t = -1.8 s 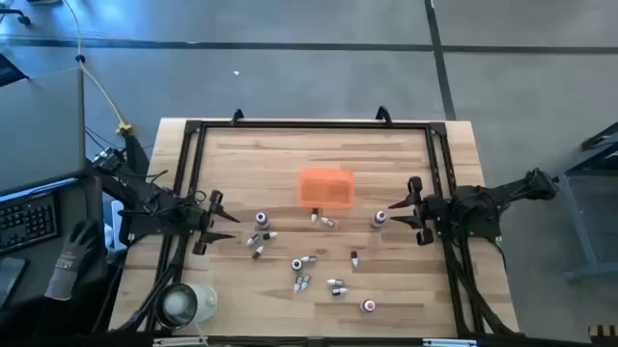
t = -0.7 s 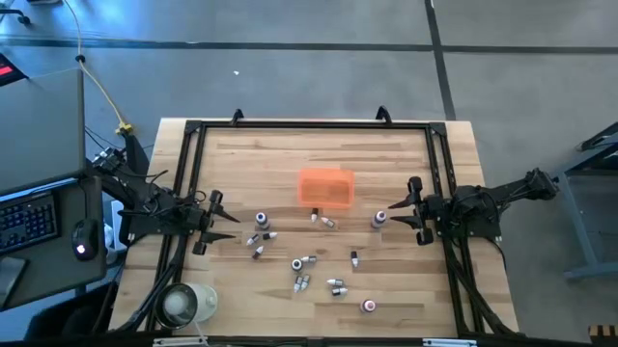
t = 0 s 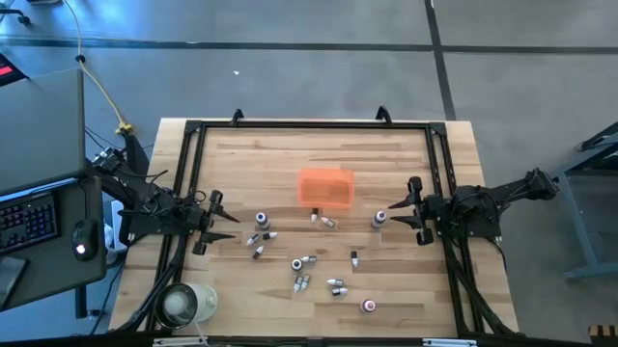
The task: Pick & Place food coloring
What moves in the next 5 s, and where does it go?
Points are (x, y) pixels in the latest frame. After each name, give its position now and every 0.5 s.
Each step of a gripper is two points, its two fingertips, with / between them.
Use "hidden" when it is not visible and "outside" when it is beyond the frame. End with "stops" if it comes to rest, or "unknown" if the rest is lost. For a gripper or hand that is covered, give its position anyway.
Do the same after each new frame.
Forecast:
large purple food coloring bottle: (379, 220) (379, 220) (379, 220) (379, 220) (379, 220) (379, 220) (379, 220) (379, 220) (378, 219) (376, 206) (362, 182)
robot's left gripper: (240, 225)/(236, 238) (240, 225)/(236, 238) (240, 225)/(236, 238) (240, 225)/(236, 238) (240, 225)/(236, 238) (240, 225)/(236, 238) (240, 225)/(236, 238) (240, 224)/(236, 238) (240, 224)/(236, 238) (240, 223)/(237, 237) (236, 207)/(234, 222)
robot's right gripper: (390, 217)/(388, 209) (390, 217)/(388, 209) (390, 217)/(388, 209) (390, 217)/(388, 209) (390, 217)/(388, 208) (390, 217)/(388, 209) (389, 207)/(389, 198) (382, 214)/(382, 206) (377, 217)/(378, 209) (375, 210)/(375, 208) (365, 180)/(366, 178)

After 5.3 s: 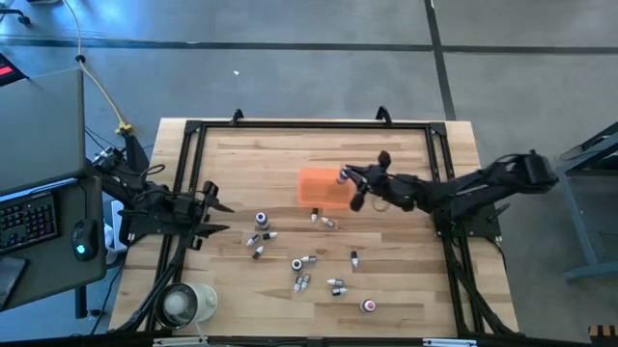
large blue food coloring bottle: (262, 222) (262, 222) (262, 222) (262, 222) (262, 222) (262, 222) (262, 222) (264, 220) (287, 206) (311, 192) (334, 178)
robot's left gripper: (234, 213)/(230, 228) (234, 219)/(229, 233) (237, 208)/(235, 222) (235, 196)/(235, 209) (250, 207)/(251, 220) (260, 205)/(263, 217) (264, 208)/(266, 219) (265, 212)/(265, 215) (285, 184)/(286, 186) (327, 166)/(328, 168) (338, 165)/(340, 167)
robot's right gripper: (343, 169)/(345, 167) (339, 172)/(341, 169) (336, 173)/(340, 168) (337, 173)/(339, 164) (342, 195)/(343, 186) (342, 195)/(344, 186) (342, 196)/(344, 187) (343, 196)/(344, 187) (353, 192)/(354, 183) (373, 182)/(376, 175) (371, 186)/(374, 179)

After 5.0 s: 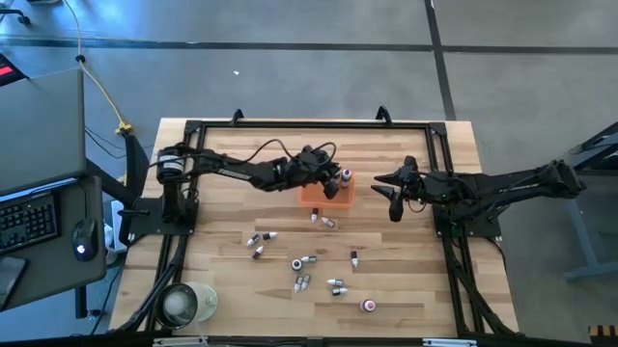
large pink food coloring bottle: (367, 306) (367, 306) (367, 306) (367, 306) (367, 306) (367, 306) (367, 307) (367, 307) (365, 305) (363, 302) (356, 287)
robot's left gripper: (338, 165)/(340, 167) (334, 162)/(338, 167) (330, 169)/(332, 178) (288, 194)/(288, 204) (275, 199)/(277, 209) stops
robot's right gripper: (371, 186)/(374, 179) (371, 186)/(374, 179) (365, 214)/(365, 206) (372, 278)/(364, 270) (366, 303)/(359, 295) (364, 304)/(357, 295) (370, 310)/(363, 302) stops

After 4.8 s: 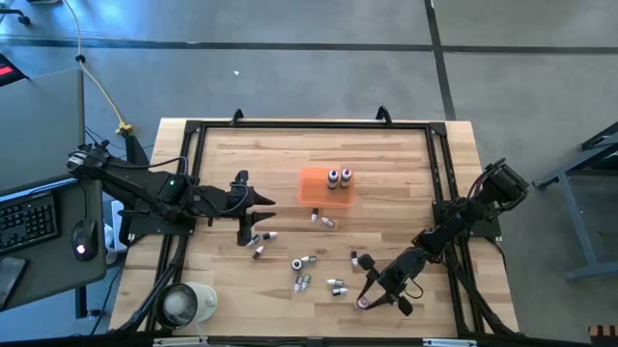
large pink food coloring bottle: (362, 303) (348, 264) (333, 226) (322, 194) (323, 185) (323, 176) stops
robot's left gripper: (275, 203)/(276, 212) (275, 203)/(276, 212) (275, 201)/(277, 211) (275, 199)/(277, 208) (275, 199)/(276, 208) (275, 199)/(276, 208) (275, 199)/(276, 208) (276, 218)/(277, 228) (299, 245)/(298, 254) (305, 259)/(304, 268) (304, 260)/(303, 269)
robot's right gripper: (366, 310)/(358, 301) (362, 306)/(355, 297) (344, 281)/(343, 278) (319, 186)/(320, 184) (317, 168)/(318, 166) (321, 171)/(322, 169) (320, 169)/(323, 166) (322, 176)/(324, 172) (346, 231)/(345, 226) stops

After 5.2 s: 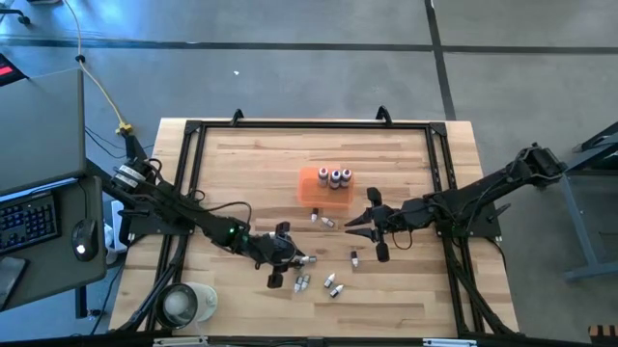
large dark food coloring bottle: (296, 265) (302, 257) (312, 224) (313, 177) stops
small white-capped dropper bottle: (309, 259) (312, 260) (323, 267) (325, 276) stops
robot's left gripper: (305, 256)/(304, 264) (307, 255)/(307, 257) (320, 213)/(320, 215) (318, 165)/(319, 167) (318, 165)/(319, 167) (316, 164)/(319, 169) (311, 157)/(317, 165) (297, 169)/(301, 179) (256, 182)/(262, 192) (261, 194)/(267, 203) (265, 197)/(269, 207)
robot's right gripper: (346, 231)/(345, 226) (346, 231)/(345, 226) (346, 231)/(345, 226) (346, 231)/(345, 226) (346, 231)/(345, 226) (346, 222)/(346, 217) (346, 222)/(346, 217) (343, 230)/(343, 221) (332, 235)/(333, 227) (354, 254)/(357, 248) (351, 259)/(355, 254)

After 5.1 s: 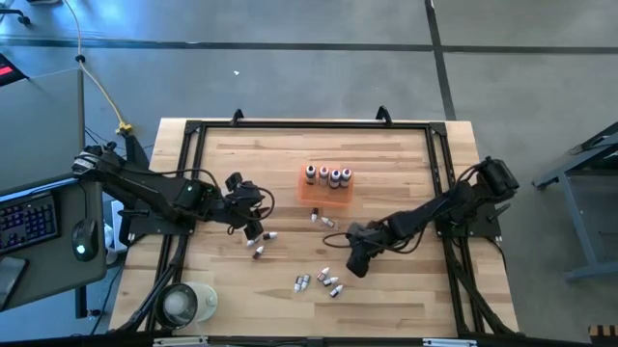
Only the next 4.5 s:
robot's left gripper: (265, 197)/(269, 207) (265, 197)/(269, 207) (267, 197)/(271, 207) (267, 192)/(271, 202) (266, 207)/(271, 216) (259, 221)/(265, 229) (255, 224)/(261, 232) (256, 225)/(262, 233) (278, 231)/(283, 238) (301, 235)/(306, 242)
robot's right gripper: (353, 259)/(356, 253) (350, 256)/(351, 253) (328, 197)/(329, 194) (334, 193)/(335, 189) stops

